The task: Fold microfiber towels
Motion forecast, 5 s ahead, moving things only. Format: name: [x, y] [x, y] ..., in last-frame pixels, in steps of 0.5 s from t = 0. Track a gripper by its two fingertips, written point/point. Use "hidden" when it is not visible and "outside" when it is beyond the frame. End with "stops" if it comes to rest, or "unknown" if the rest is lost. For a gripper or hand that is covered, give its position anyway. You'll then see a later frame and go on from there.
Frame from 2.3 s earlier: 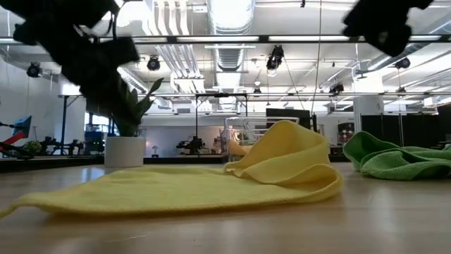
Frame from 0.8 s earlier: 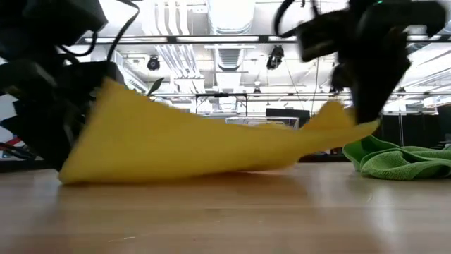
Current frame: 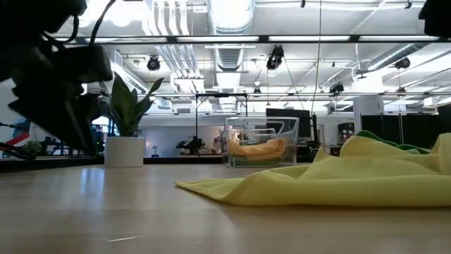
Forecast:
yellow microfiber towel: [345, 178] [345, 178] [345, 178] [345, 178] [345, 178] [346, 178] [352, 176] [362, 172] [372, 162] [374, 163] [370, 171]
robot's left gripper: [93, 155]/[83, 151] [133, 143]/[130, 143] [137, 152]/[134, 152] [137, 154]/[134, 155] [139, 152]/[136, 153] [139, 152]/[136, 152] [139, 152]/[136, 152] [142, 149]/[139, 149] [164, 121]/[164, 114] [229, 22]/outside [293, 89]/[302, 65]
robot's right gripper: outside/[438, 11] [421, 6]/[404, 31] outside/[439, 112] outside/[450, 150] outside/[431, 175] outside/[440, 194] outside/[432, 189] [411, 134]/[406, 135] [380, 68]/[380, 69] [436, 53]/[436, 54] outside

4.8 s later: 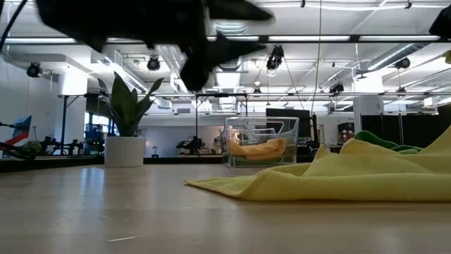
yellow microfiber towel: [370, 171] [370, 171] [370, 171] [370, 171] [352, 146] [328, 113] [303, 80] [278, 58] [315, 96] [366, 147] [366, 147]
robot's left gripper: [265, 41]/[272, 16] [311, 125]/[324, 109] [309, 144]/[323, 131] [314, 138]/[328, 123] [326, 154]/[341, 140] [324, 156]/[324, 156] [251, 37]/[251, 37] [200, 6]/[200, 6] [217, 31]/[217, 29] [239, 109]/[237, 92] [283, 121]/[293, 100]
robot's right gripper: outside outside outside outside outside outside [417, 41]/[417, 41] [395, 23]/[395, 23] [394, 19]/[394, 19] [406, 22]/[406, 23] [407, 21]/[407, 22]

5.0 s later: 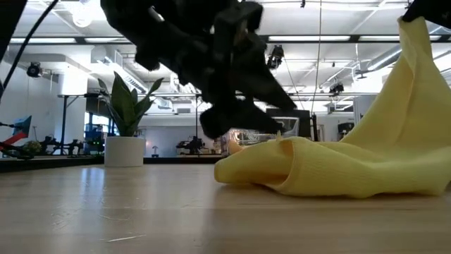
yellow microfiber towel: [366, 147] [366, 147] [342, 126] [277, 83] hidden hidden hidden hidden [208, 196] [201, 195] [201, 195]
robot's left gripper: [283, 126]/[293, 106] [283, 139]/[286, 135] [268, 78]/[268, 78] outside outside outside [91, 79]/[91, 79] [105, 132]/[105, 132] [96, 157]/[96, 157] [86, 156]/[92, 153] [99, 118]/[99, 98]
robot's right gripper: [407, 21]/[407, 22] [411, 21]/[411, 21] [411, 21]/[411, 22] outside outside outside [372, 83]/[373, 84] [331, 134]/[332, 135] [321, 158]/[321, 159] [305, 131]/[311, 134] [336, 50]/[340, 76]

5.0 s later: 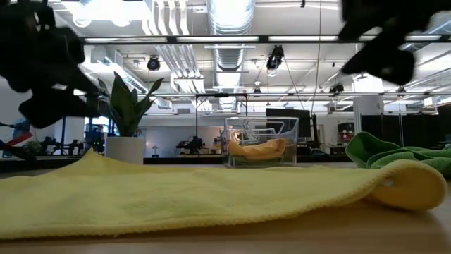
yellow microfiber towel: [201, 195] [201, 195] [201, 195] [201, 198] [194, 198] [191, 197] [171, 193] [161, 193] [151, 189] [149, 190] [148, 192]
robot's left gripper: [99, 118]/[99, 98] [130, 89]/[111, 60] [154, 117]/[130, 97] [112, 201]/[85, 201] [78, 239]/[58, 243] [69, 247]/[48, 253] [72, 246]/[53, 251] [67, 249]/[46, 253] [120, 145]/[109, 139] [109, 199]/[99, 197] [88, 223]/[74, 224]
robot's right gripper: [336, 50]/[340, 76] outside outside outside outside outside [329, 238]/[334, 237] outside outside [418, 215]/[418, 215] [314, 217]/[314, 217]

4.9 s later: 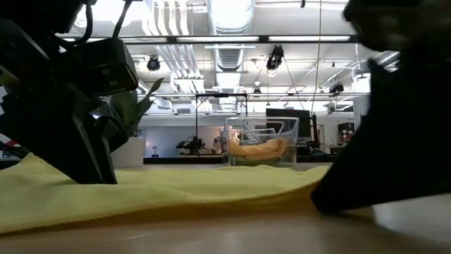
yellow microfiber towel: [148, 192] [148, 191] [145, 190] [134, 186] [134, 186] [137, 187] [135, 188] [135, 188] [137, 189] [139, 190] [141, 191]
robot's left gripper: [92, 221]/[80, 222] [74, 231]/[58, 233] [59, 241]/[41, 245] [100, 134]/[94, 131] [209, 124]/[209, 124] [247, 188]/[247, 188] [246, 189]/[246, 189] [241, 194]/[241, 194] [245, 191]/[245, 191] [249, 185]/[249, 185] [247, 189]/[247, 189]
robot's right gripper: [314, 221]/[314, 221] [385, 161]/[385, 161] [372, 126]/[372, 126] [366, 154]/[366, 154] [343, 186]/[344, 186] [312, 192]/[313, 193] [354, 188]/[354, 189] [369, 192]/[370, 194] [324, 210]/[325, 211] [296, 193]/[297, 194] [247, 207]/[248, 207]

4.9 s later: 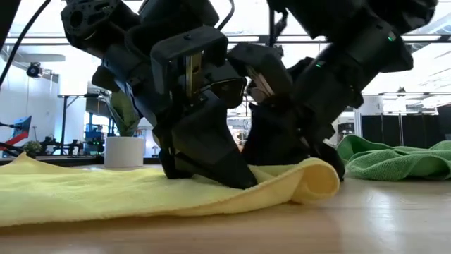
robot's left gripper: [249, 188]/[249, 188] [231, 203]/[231, 203] [251, 110]/[251, 110] [238, 126]/[238, 126] [232, 194]/[232, 194] [222, 232]/[222, 232] [226, 215]/[226, 215] [167, 52]/[167, 52] outside outside outside
robot's right gripper: [244, 210]/[245, 210] [327, 53]/[327, 56] [345, 121]/[346, 123] [358, 112]/[358, 126] [345, 230]/[352, 230] [304, 194]/[311, 195] [303, 111]/[307, 112] [317, 36]/[319, 40] [330, 67]/[330, 72] [346, 82]/[345, 86] [347, 82]/[346, 86]

